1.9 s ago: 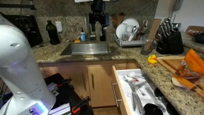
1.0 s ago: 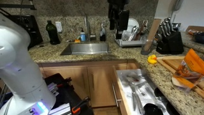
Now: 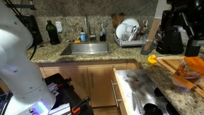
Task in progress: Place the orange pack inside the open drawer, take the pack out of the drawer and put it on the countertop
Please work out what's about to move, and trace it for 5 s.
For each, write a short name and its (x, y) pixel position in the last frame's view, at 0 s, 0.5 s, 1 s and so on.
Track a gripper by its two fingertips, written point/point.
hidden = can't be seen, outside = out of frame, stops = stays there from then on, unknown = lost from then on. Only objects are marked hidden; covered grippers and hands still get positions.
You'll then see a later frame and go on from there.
orange snack pack: (189, 71) (189, 71) (189, 71) (189, 71) (189, 71) (189, 71) (189, 71) (189, 71) (189, 71) (189, 71) (186, 73)
gripper: (190, 56)/(167, 46) (199, 55)/(163, 48) outside/(174, 51) outside/(189, 46) outside/(186, 44) outside/(191, 47) outside/(183, 50) outside/(191, 50) (203, 55)/(179, 55) (200, 58)/(177, 57) (190, 66)/(178, 64)

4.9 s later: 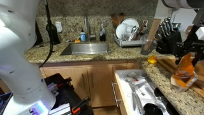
orange snack pack: (185, 74) (188, 70) (181, 65) (164, 59) (156, 60) (152, 65) (146, 68) (143, 72) (140, 78) (138, 81) (135, 82)
gripper: (191, 66)/(177, 64) (197, 63)/(194, 63) (185, 51)/(185, 51) (167, 48)/(167, 48) (156, 48)/(156, 48) (156, 54)/(156, 54) (149, 57)/(148, 57) (147, 59)/(147, 59) (142, 65)/(142, 65) (140, 69)/(139, 69) (143, 71)/(138, 69)

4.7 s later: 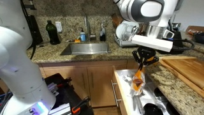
orange snack pack: (138, 82) (133, 83) (129, 83) stops
gripper: (140, 70)/(140, 69) (146, 71)/(137, 68) (162, 65)/(143, 60) outside/(170, 22) outside/(167, 25) (152, 44)/(135, 41) (140, 50)/(125, 46) (140, 57)/(125, 54) (130, 67)/(116, 63) (127, 71)/(114, 67) (135, 83)/(119, 82)

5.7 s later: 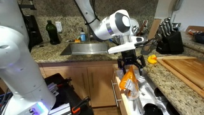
orange snack pack: (130, 84) (130, 84) (130, 84) (133, 86) (167, 89) (191, 91) (201, 77) (203, 70) (202, 65) (198, 65) (192, 67)
gripper: (140, 75)/(125, 75) (138, 75)/(126, 75) (133, 77)/(129, 77) (133, 79)/(133, 79) (164, 79)/(163, 79) (183, 76)/(182, 76) outside outside (201, 49)/(201, 49) (200, 52)/(200, 52) (186, 56)/(186, 56)

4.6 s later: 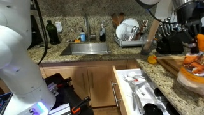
orange snack pack: (197, 65) (191, 68) (189, 70) (189, 72) (188, 74) (182, 74) (186, 74) (186, 74) (189, 77) (189, 78) (189, 79)
gripper: (196, 53)/(196, 53) (186, 56)/(186, 56) (187, 60)/(187, 60) (186, 62)/(186, 62) (183, 64)/(183, 64) (176, 64)/(176, 64) (181, 65)/(181, 65) (181, 63)/(181, 63) (184, 67)/(184, 67) (183, 68)/(182, 68) (186, 70)/(183, 70)

